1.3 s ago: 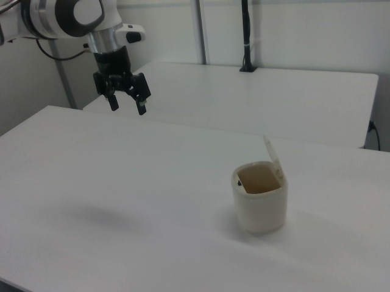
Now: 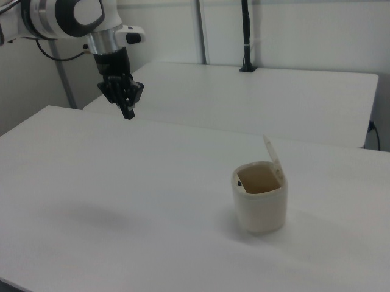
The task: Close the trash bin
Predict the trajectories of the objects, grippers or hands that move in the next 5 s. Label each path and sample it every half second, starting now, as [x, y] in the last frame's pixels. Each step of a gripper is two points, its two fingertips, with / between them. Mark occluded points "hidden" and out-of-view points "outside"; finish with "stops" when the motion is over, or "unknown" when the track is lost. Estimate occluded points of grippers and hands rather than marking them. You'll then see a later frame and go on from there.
cream trash bin lid: [274, 159] [274, 159] [274, 159] [274, 159] [271, 162] [265, 169] [259, 177] stops
gripper: [132, 118]/[129, 118] [159, 112]/[159, 112] [221, 109]/[221, 109] [277, 114]/[276, 114] [286, 134]/[286, 134] [265, 161]/[265, 161] [248, 175]/[248, 175] [246, 177]/[246, 177] [215, 145]/[214, 145] [154, 118]/[151, 118] [136, 116]/[123, 115]

